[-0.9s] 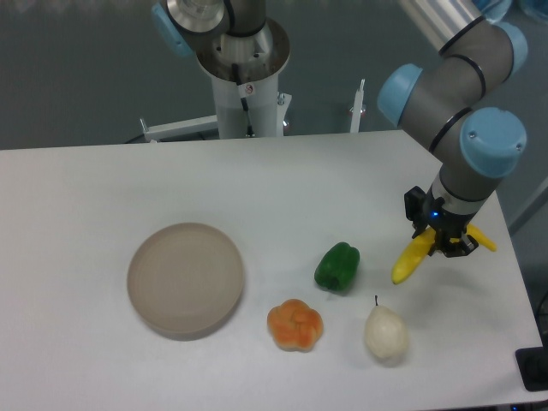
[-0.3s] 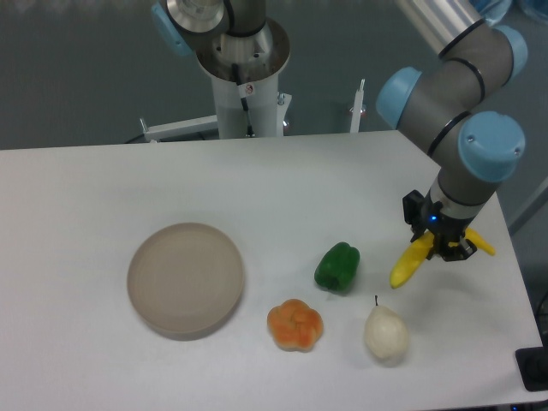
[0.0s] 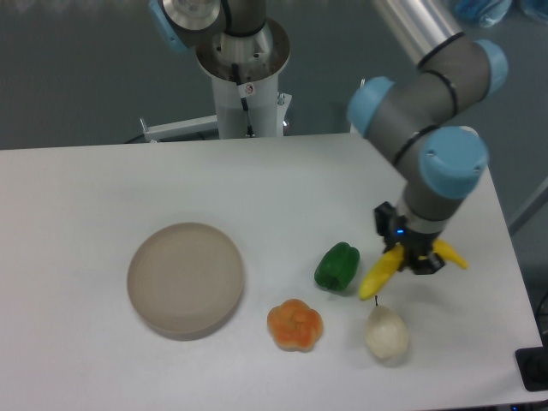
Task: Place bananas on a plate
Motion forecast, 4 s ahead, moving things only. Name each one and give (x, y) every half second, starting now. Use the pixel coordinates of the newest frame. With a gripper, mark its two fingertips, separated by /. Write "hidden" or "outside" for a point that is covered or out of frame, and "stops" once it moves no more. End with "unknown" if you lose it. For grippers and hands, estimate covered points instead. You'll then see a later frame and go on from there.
yellow banana: (409, 259) (334, 263) (251, 265) (224, 261) (198, 258) (184, 259) stops
gripper: (398, 265)/(392, 258) (325, 268)/(320, 261) (247, 270)/(242, 262) (203, 266)/(199, 258) (184, 263)/(180, 252) (186, 265)/(177, 245) (190, 275)/(174, 234) (268, 275)/(241, 236) (374, 263)/(345, 225)

